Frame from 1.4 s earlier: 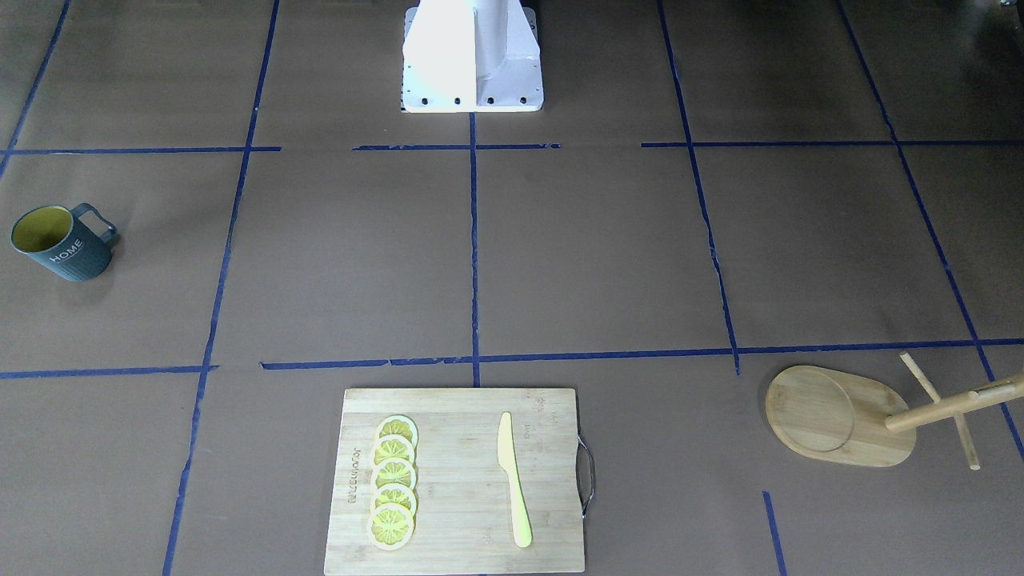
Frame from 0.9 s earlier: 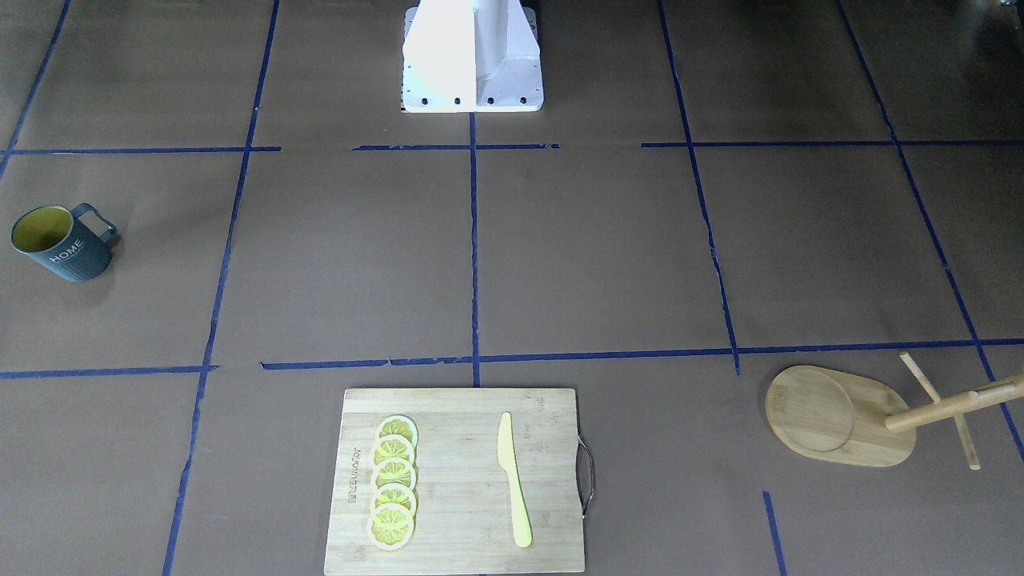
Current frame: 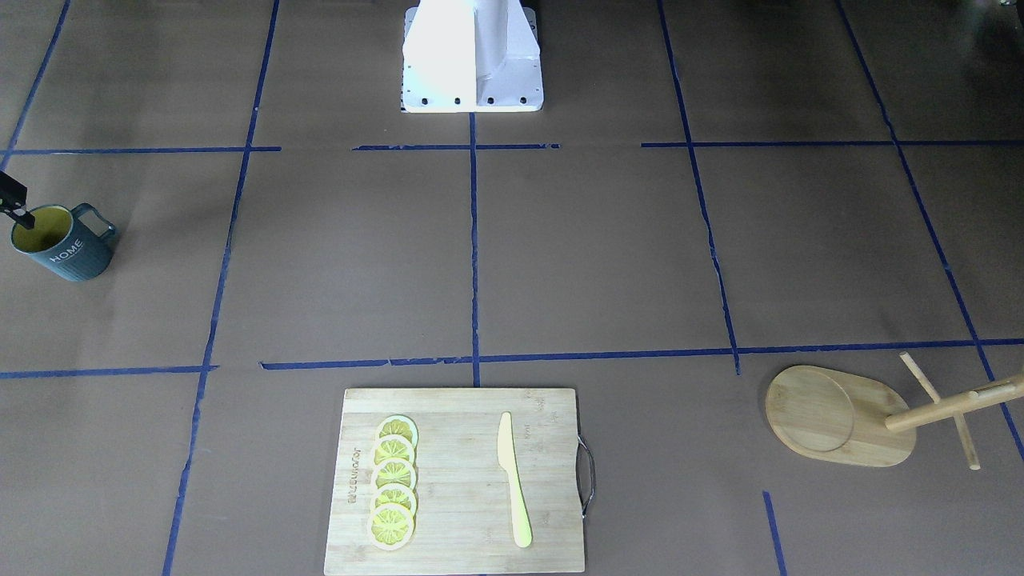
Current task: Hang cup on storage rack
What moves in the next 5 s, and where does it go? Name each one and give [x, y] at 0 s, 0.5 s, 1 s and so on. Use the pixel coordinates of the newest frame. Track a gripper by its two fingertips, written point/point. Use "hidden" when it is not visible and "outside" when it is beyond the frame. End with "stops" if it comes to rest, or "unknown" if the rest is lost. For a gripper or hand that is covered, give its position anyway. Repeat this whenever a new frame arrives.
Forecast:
blue mug: [66, 243] [66, 242] [67, 240] [73, 239] [112, 246] [230, 239] [376, 226] [465, 214] [471, 219] stops
robot's right gripper: [30, 222]/outside [49, 227]/outside [57, 231]/outside [40, 243]/[34, 244] [64, 251]/[61, 252] [212, 254]/[209, 255] [374, 234]/[371, 234] [439, 211]/[436, 211] [445, 214]/[442, 214] [471, 213]/[436, 210] [445, 195]/[384, 193]

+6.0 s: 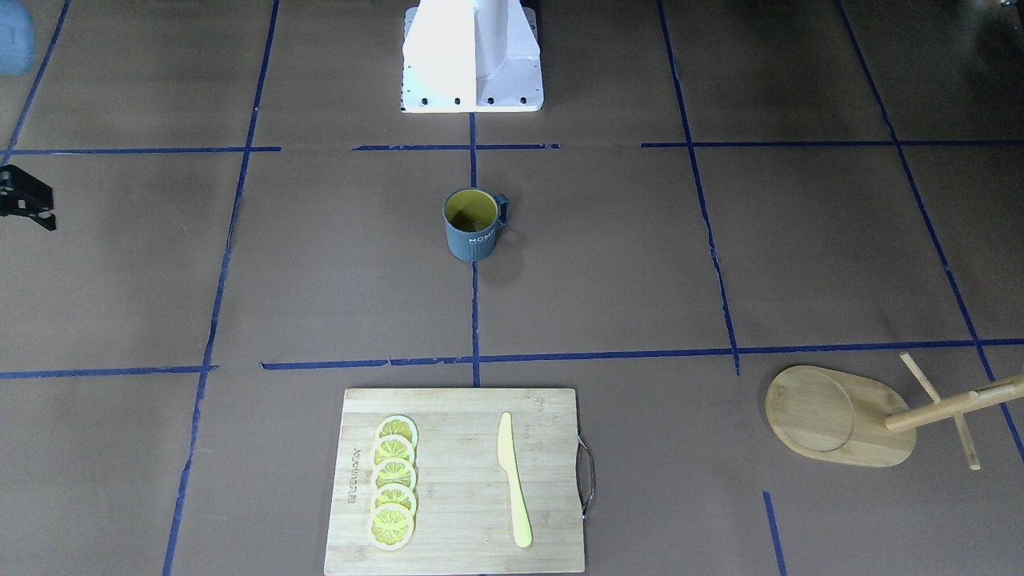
robot's left gripper: outside outside outside [941, 243]/[884, 204] [778, 246]/[734, 202] [619, 235]/[585, 195] [525, 221]/[495, 183] [501, 219]/[472, 181] [491, 219]/[471, 191] [483, 213]/[476, 204] [474, 204]/[465, 195]
robot's right gripper: [59, 222]/outside outside outside outside stops

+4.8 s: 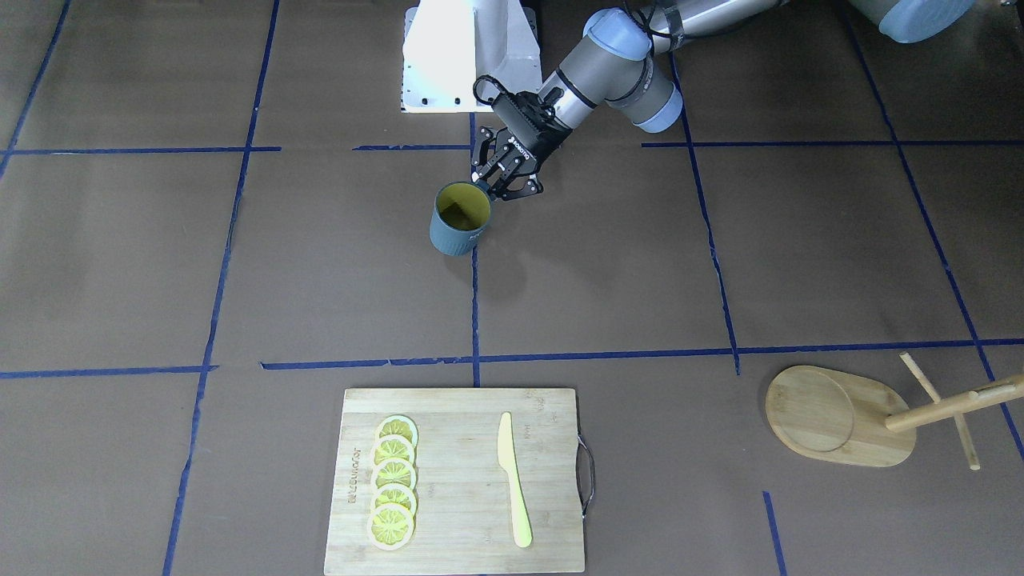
blue mug: [459, 218] [540, 253] [620, 288] [700, 324] [806, 352] [915, 379] [944, 383] [959, 384] [963, 384] [966, 386] [965, 393]
robot's left gripper: [475, 206]/[468, 197] [479, 207]/[470, 198] [523, 215]/[519, 207] [667, 273]/[678, 271] [848, 331]/[869, 330] [910, 337]/[933, 335] [929, 338]/[952, 337] [946, 340]/[968, 338] [955, 339]/[976, 337] [952, 342]/[976, 341] [928, 331]/[1009, 324]

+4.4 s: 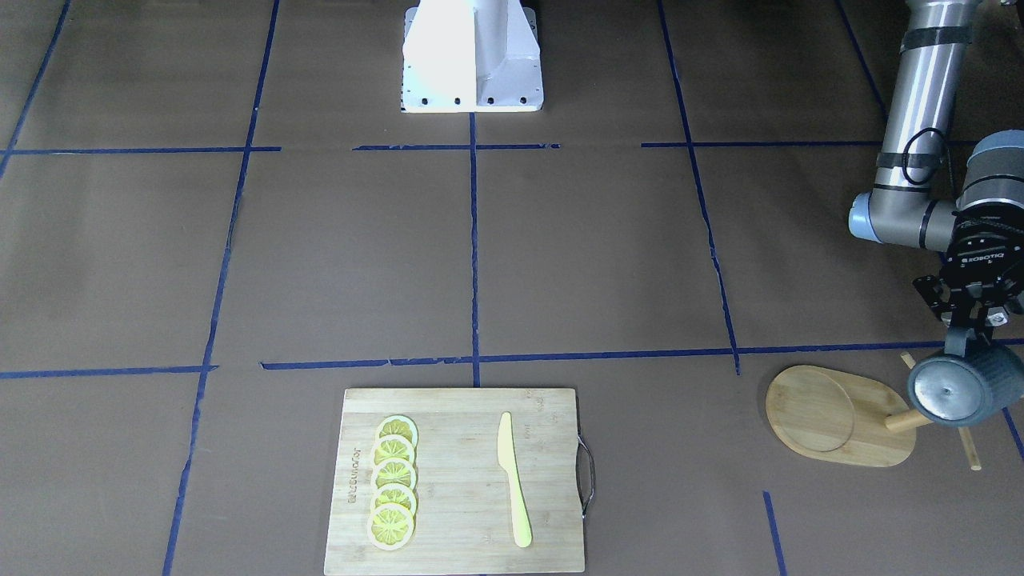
robot's left gripper: [954, 341]/[975, 340] [930, 336]/[1002, 331] [934, 302]/outside [911, 241]/[983, 209] [884, 213]/[911, 168] [938, 232]/[913, 187] outside/[981, 234] outside outside outside outside

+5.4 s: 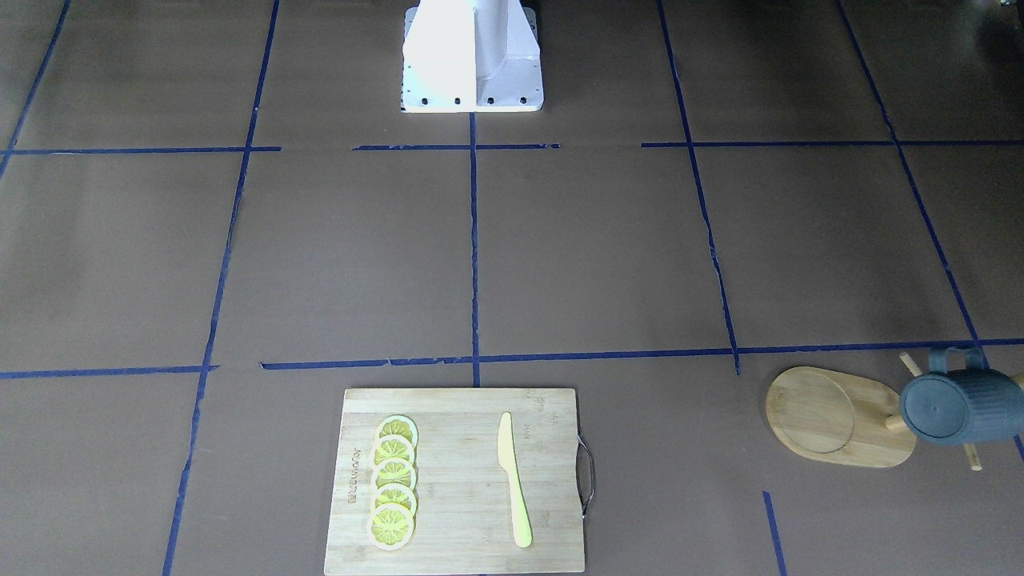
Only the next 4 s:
robot's left gripper: outside outside outside outside/[1015, 166] outside/[1009, 154] stops

